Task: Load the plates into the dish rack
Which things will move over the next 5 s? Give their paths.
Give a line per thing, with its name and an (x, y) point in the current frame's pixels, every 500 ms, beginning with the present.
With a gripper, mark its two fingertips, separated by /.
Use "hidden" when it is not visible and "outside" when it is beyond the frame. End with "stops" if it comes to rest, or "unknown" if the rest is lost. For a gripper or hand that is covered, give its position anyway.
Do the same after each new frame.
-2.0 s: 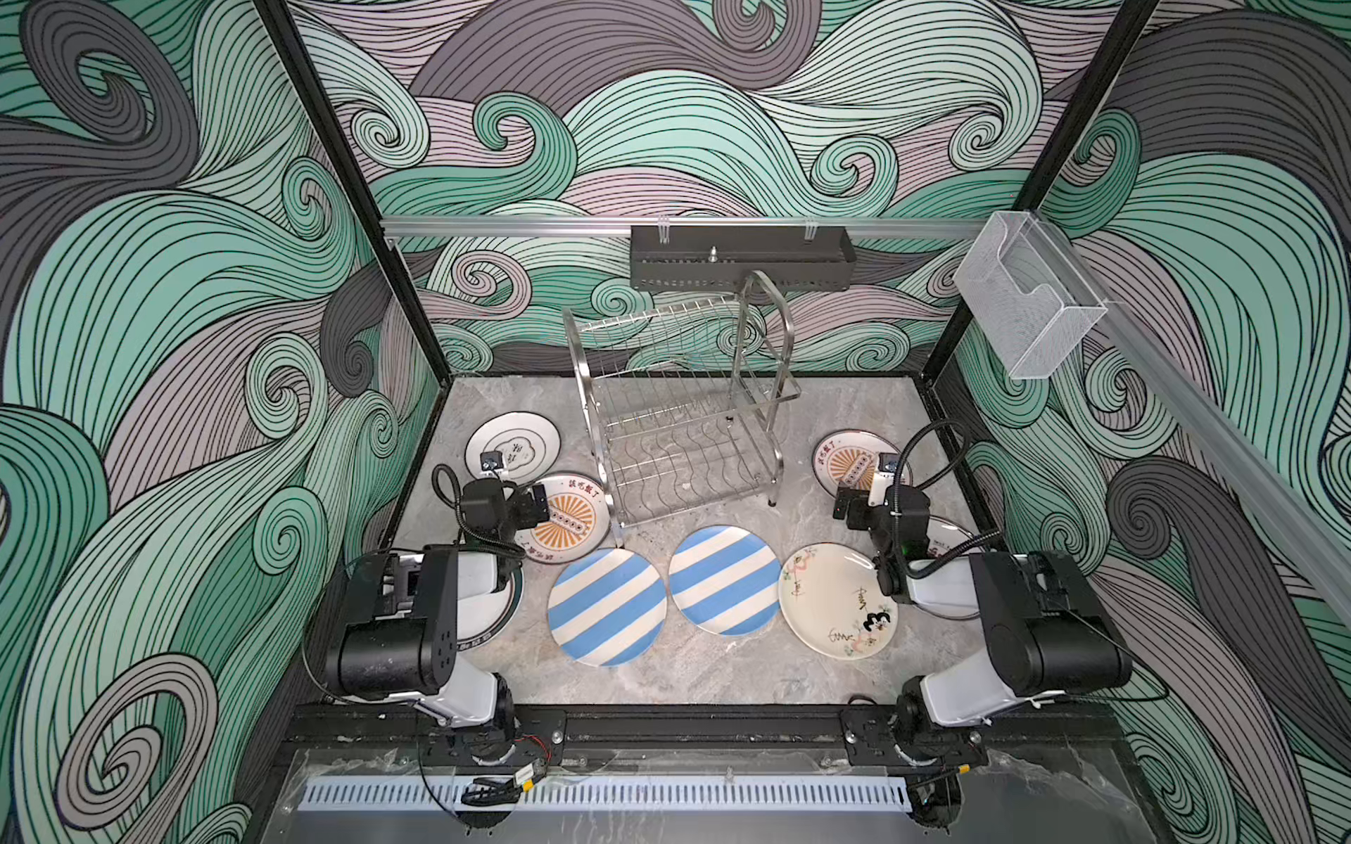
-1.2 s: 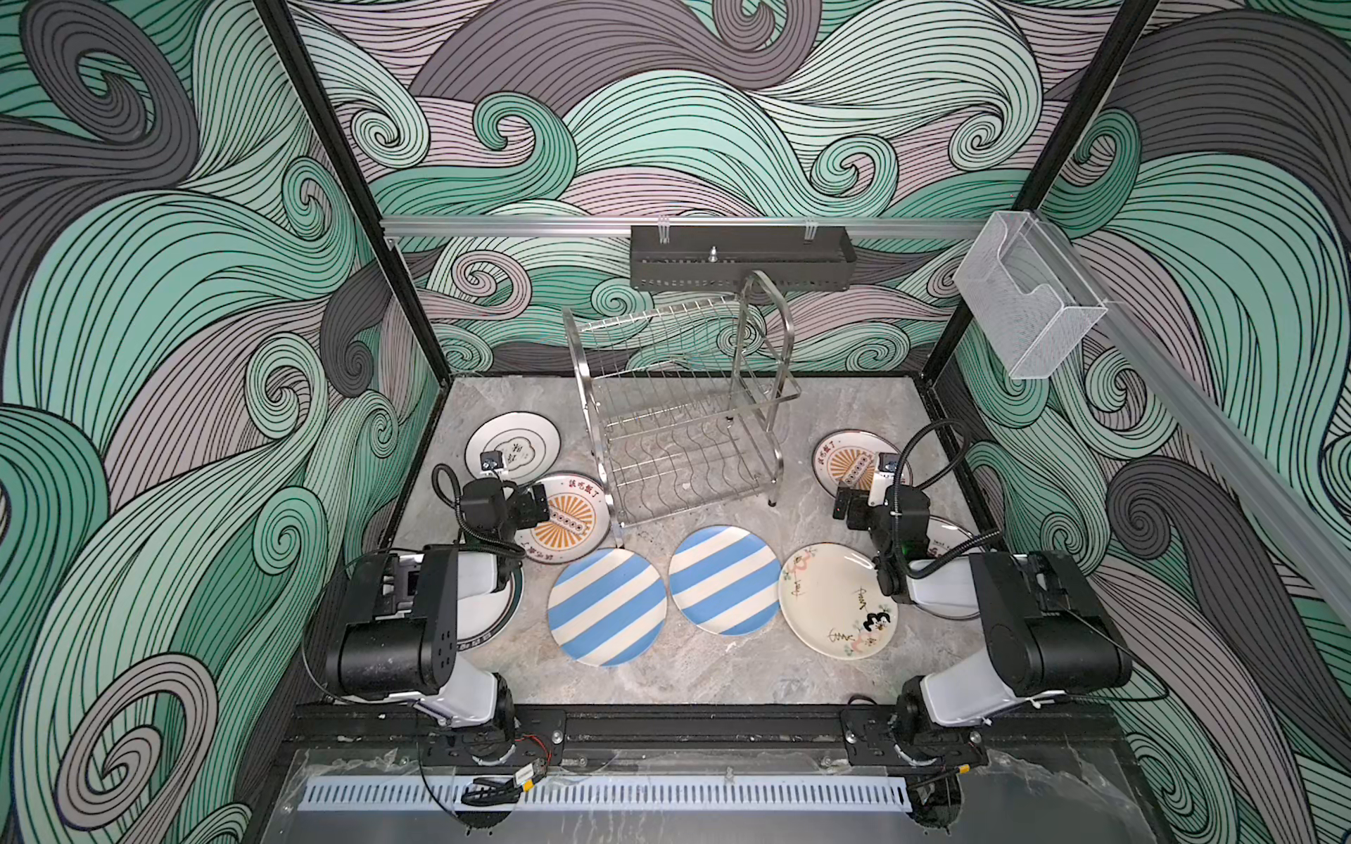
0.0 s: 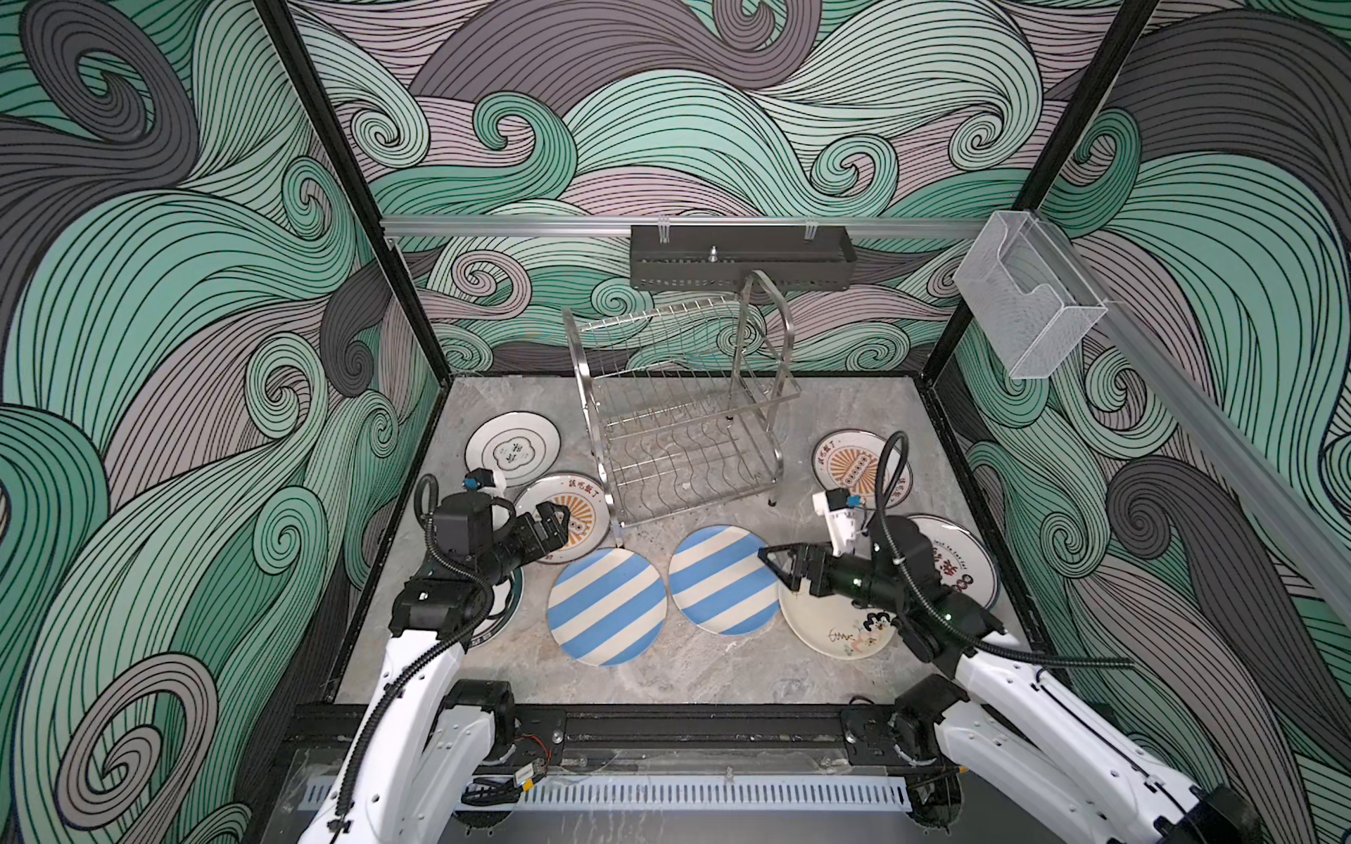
robot's left gripper: (522, 531)/(568, 510) (531, 584)/(578, 558) (530, 597)/(577, 571) (535, 596)/(581, 570) (536, 599)/(583, 574) (543, 593)/(588, 569) (545, 595)/(591, 572) stops
robot's right gripper: (760, 552)/(787, 551) (690, 628)/(722, 622) (652, 627)/(684, 625) (644, 637)/(676, 640) (642, 628)/(674, 634) (628, 620)/(657, 629) (632, 618)/(656, 629) (632, 621)/(648, 629) (645, 629)/(654, 633) (662, 621)/(663, 622) (661, 621)/(678, 624)

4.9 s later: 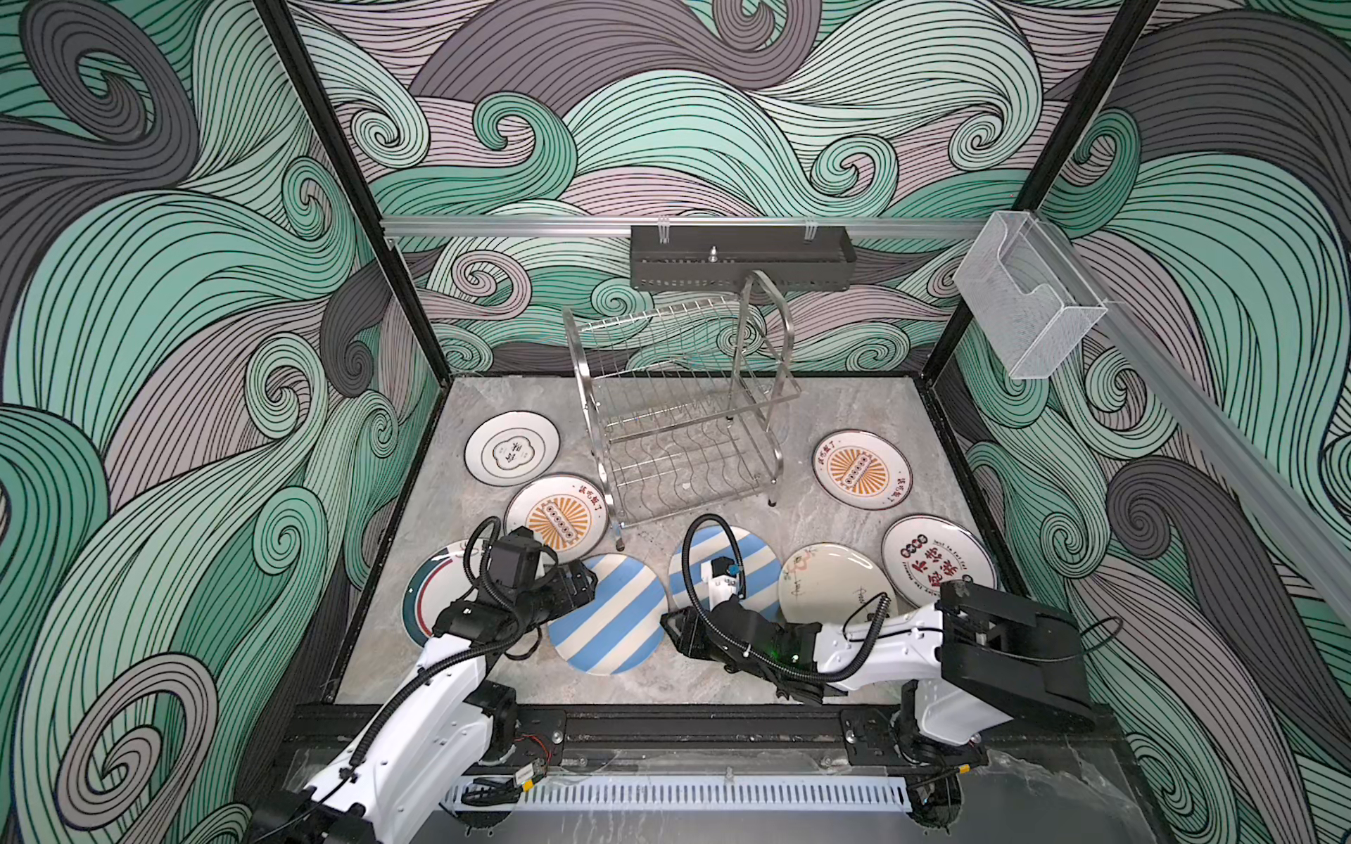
blue and white striped plate: (606, 614) (606, 614) (604, 614) (604, 612) (608, 614) (627, 611) (676, 589) (731, 556) (760, 497) (760, 382) (754, 316)
robot's left gripper: (552, 601)/(596, 578) (545, 602)/(590, 578) (546, 602)/(592, 579) (547, 604)/(592, 581) (548, 610)/(593, 587) (549, 611)/(594, 588) (551, 569)/(596, 550) (560, 536)/(609, 533) stops
robot's right gripper: (662, 620)/(677, 623) (644, 626)/(665, 631) (638, 624)/(658, 629) (647, 624)/(657, 627) (654, 623)/(657, 623) (664, 619)/(665, 620) (723, 606)/(724, 606) (793, 573)/(795, 572) (820, 509)/(822, 509) (808, 394)/(810, 393) (795, 321)/(797, 320)

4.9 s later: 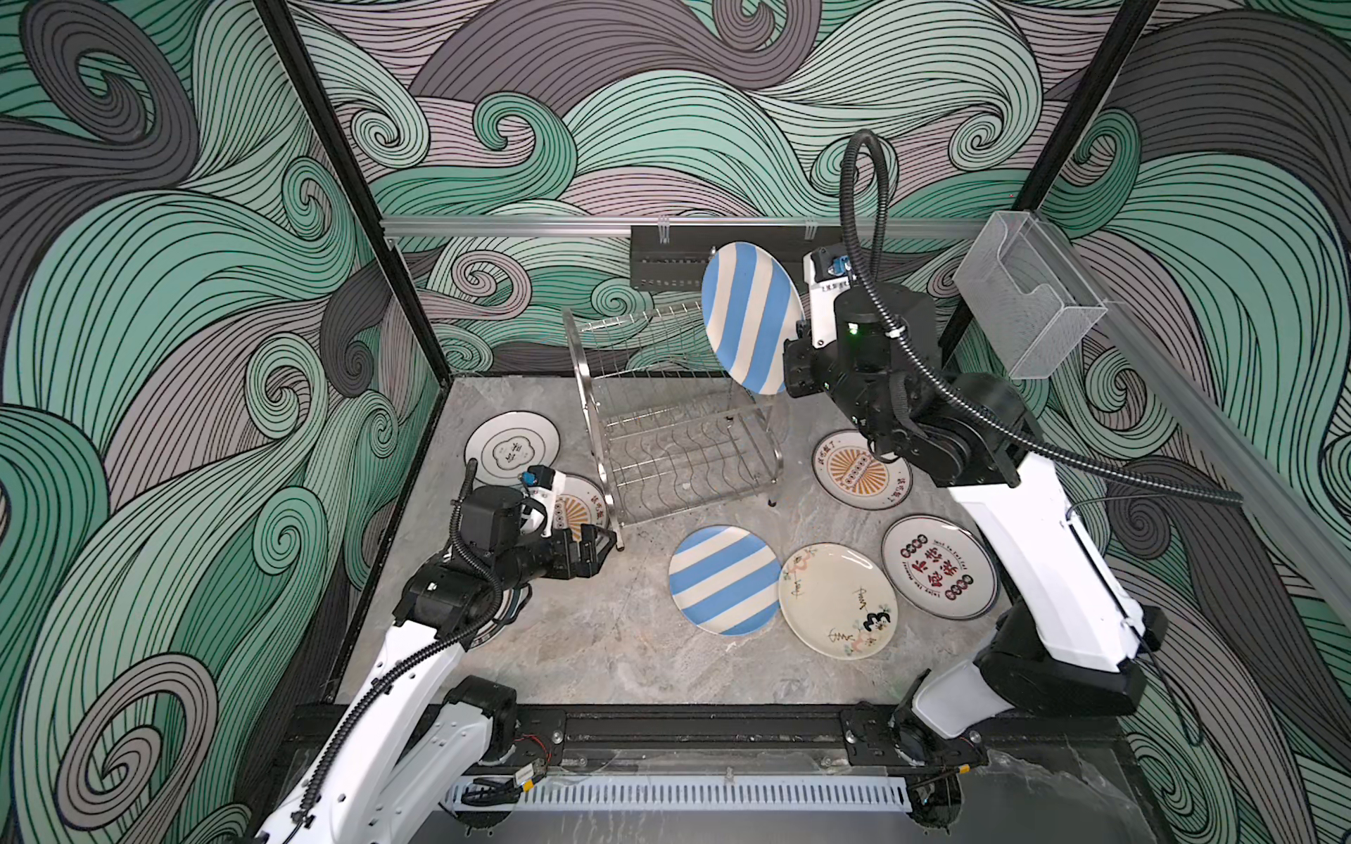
robot's left gripper: (569, 536)/(616, 538) (568, 536)/(615, 537) (567, 536)/(615, 537) (567, 537)/(615, 538) (567, 537)/(615, 538) (567, 537)/(615, 538) (567, 537)/(614, 538) (567, 537)/(614, 538) (566, 539)/(614, 539) (555, 539)/(605, 538) (567, 570)/(611, 560)
robot's right gripper: (802, 326)/(805, 325) (800, 303)/(802, 302) (796, 298)/(799, 298) (792, 297)/(794, 296) (781, 308)/(784, 308) (778, 317)/(780, 316) (764, 319)/(791, 315) (753, 318)/(803, 307) (779, 332)/(846, 316) (815, 489)/(872, 475) (780, 581)/(824, 573)

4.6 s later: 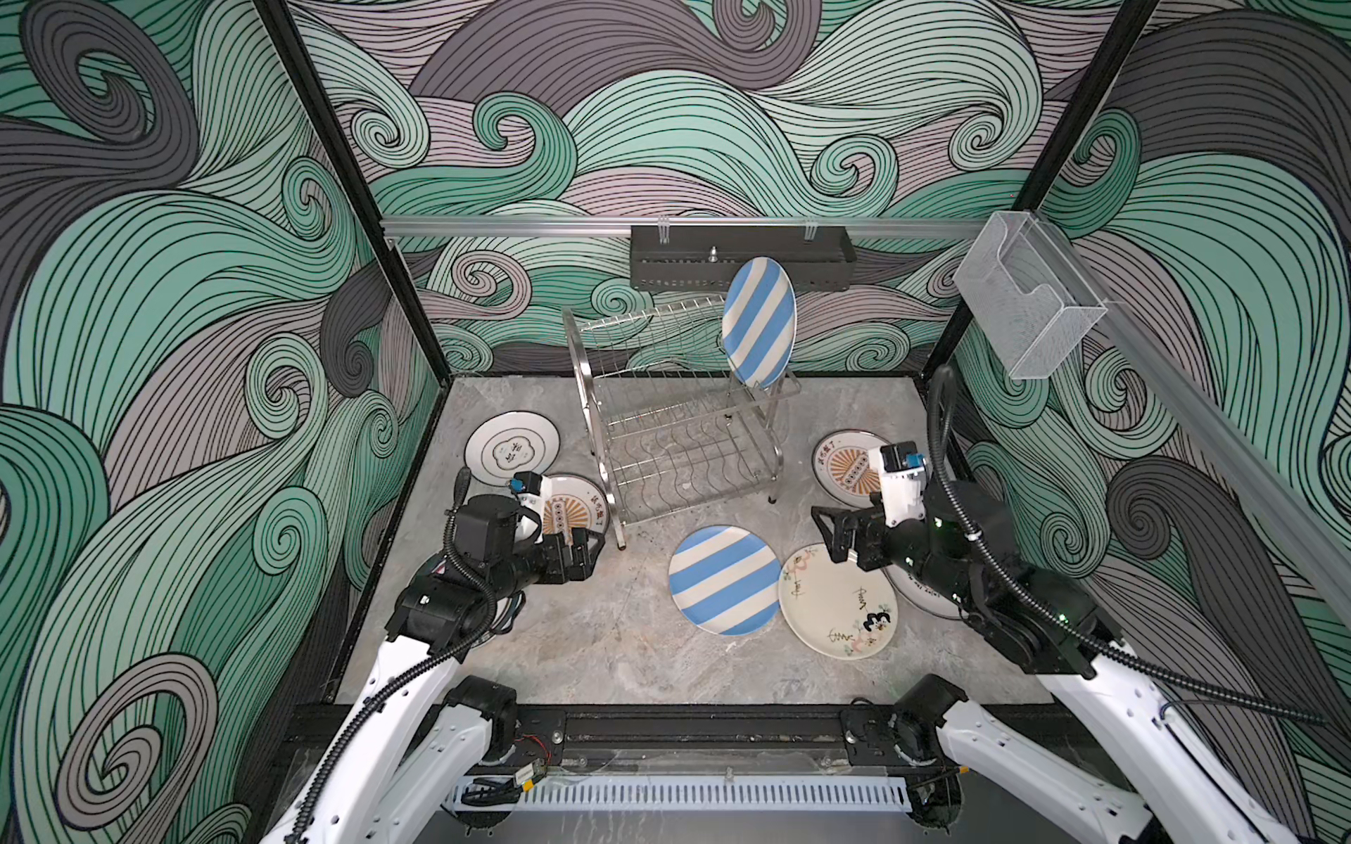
blue and white striped plate: (724, 578) (724, 578) (724, 578) (724, 578) (724, 578) (718, 588) (713, 596) stops
robot's left gripper: (555, 541)/(604, 539) (569, 570)/(613, 559) (577, 586)/(619, 572) (569, 587)/(612, 572) (562, 585)/(606, 569) (559, 582)/(604, 566) (556, 584)/(601, 568) (575, 598)/(620, 586) (590, 612)/(636, 606) stops
robot's right gripper: (813, 509)/(869, 496) (772, 584)/(814, 577) (723, 631)/(762, 601) (696, 638)/(731, 594) (679, 653)/(708, 606) (657, 673)/(683, 623) (641, 665)/(668, 616) (738, 604)/(785, 579) (736, 596)/(780, 572) (728, 597)/(770, 573) (721, 600)/(763, 578)

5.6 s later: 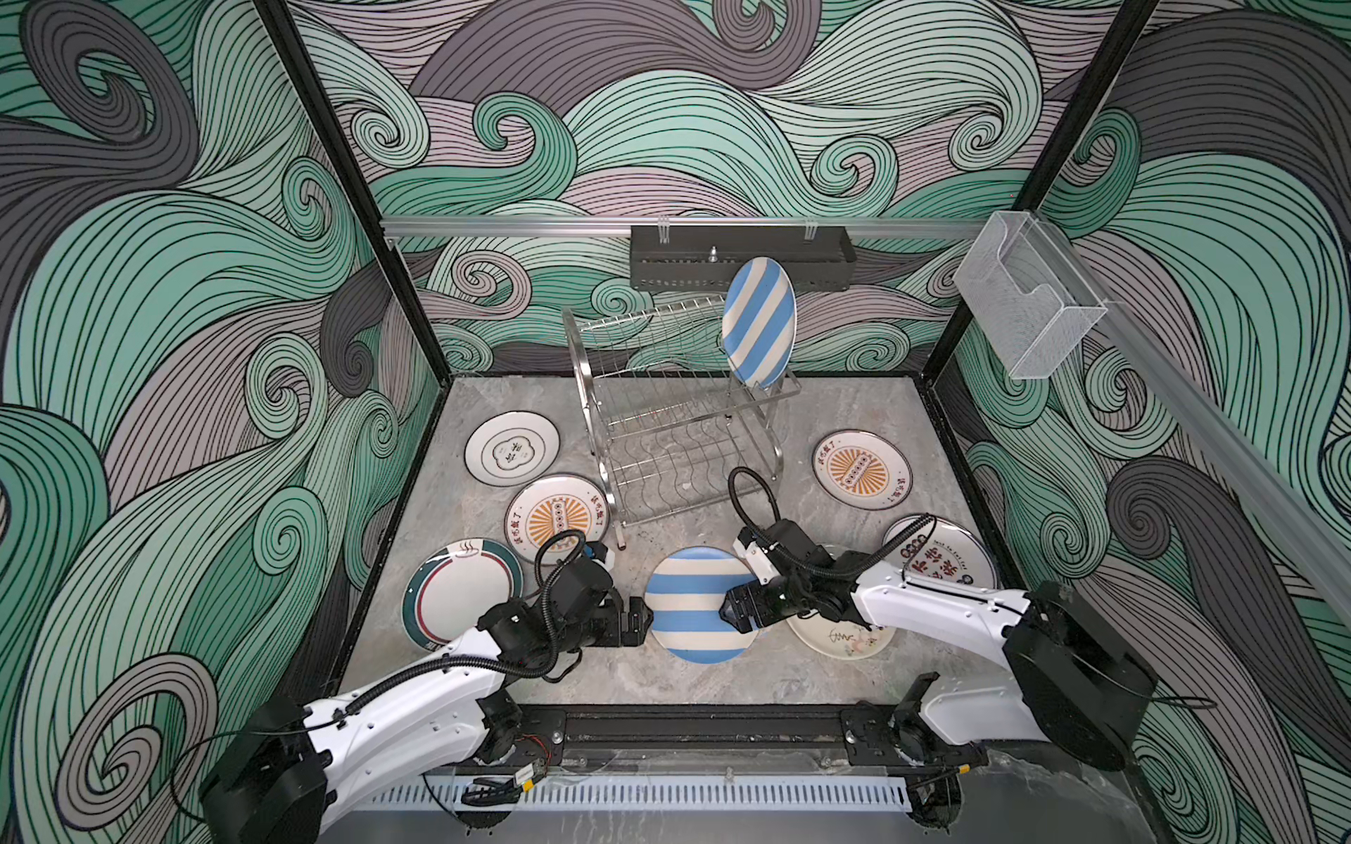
blue and white striped plate: (701, 606) (699, 606) (698, 606) (693, 612) (695, 612) (695, 610) (700, 598) (735, 550) (752, 435) (755, 327) (751, 298)
robot's left gripper: (603, 616)/(651, 615) (613, 609)/(661, 610) (626, 601)/(673, 606) (636, 599)/(683, 607) (637, 599)/(684, 607) (639, 598)/(686, 606) (634, 593)/(681, 601) (573, 540)/(623, 539) (567, 550)/(616, 552) stops
robot's right gripper: (722, 615)/(762, 601) (720, 606)/(757, 599) (719, 602)/(755, 598) (727, 610)/(750, 609) (731, 604)/(745, 606) (733, 604)/(740, 605) (738, 592)/(739, 592) (780, 548)/(782, 548) (808, 428)/(810, 428) (808, 324)/(811, 324) (786, 304)/(789, 303)

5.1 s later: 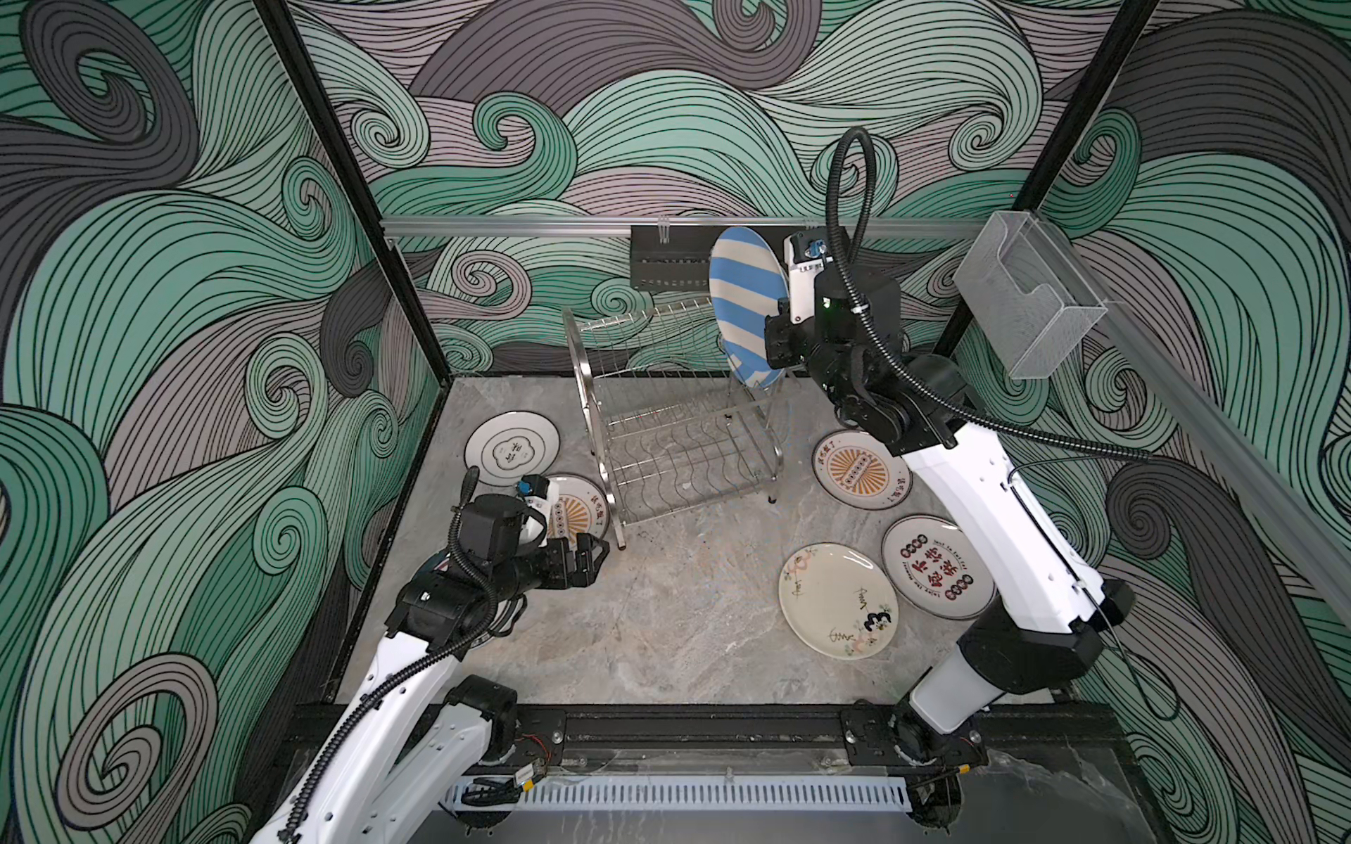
blue and white striped plate: (749, 298) (741, 308) (741, 314) (742, 320) stops
robot's left gripper: (558, 547)/(608, 547) (557, 547)/(607, 546) (555, 547)/(605, 545) (556, 547)/(606, 545) (556, 548)/(605, 545) (556, 548)/(605, 545) (556, 548)/(605, 545) (556, 549)/(605, 548) (581, 593)/(621, 581) (588, 583)/(627, 571) (593, 584)/(633, 574)
robot's right gripper: (784, 302)/(787, 302) (770, 310)/(773, 310) (768, 317)/(771, 316) (762, 320)/(772, 319) (751, 324)/(781, 318) (752, 325)/(801, 311) (819, 446)/(880, 427) (813, 572)/(866, 564) (796, 593)/(846, 595) (781, 607)/(832, 609) (762, 608)/(812, 606)

